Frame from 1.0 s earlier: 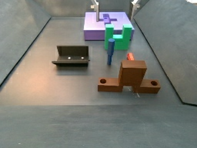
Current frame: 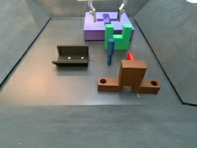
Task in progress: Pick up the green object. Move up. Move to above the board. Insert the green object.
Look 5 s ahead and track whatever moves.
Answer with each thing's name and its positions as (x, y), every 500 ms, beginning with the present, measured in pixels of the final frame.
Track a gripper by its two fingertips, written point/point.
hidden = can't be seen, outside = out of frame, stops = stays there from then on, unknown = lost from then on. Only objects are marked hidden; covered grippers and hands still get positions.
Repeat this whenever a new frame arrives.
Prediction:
green U-shaped block: (118, 38) (118, 38) (118, 38) (117, 37) (117, 37) (116, 37) (116, 38) (119, 22) (123, 0) hidden hidden
robot gripper: (95, 22)/(119, 21) (96, 27)/(118, 26) (96, 32)/(118, 31) (100, 34)/(116, 33) (103, 34)/(113, 34) (102, 34)/(112, 33) (102, 35)/(113, 34) (104, 23)/(114, 23) outside outside outside

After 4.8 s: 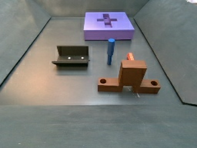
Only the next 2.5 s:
green U-shaped block: hidden hidden (109, 0) (107, 4) (107, 10) (108, 11)
robot gripper: outside outside outside (96, 1)/(104, 0) (96, 6)/(104, 6) (97, 8)/(105, 7)

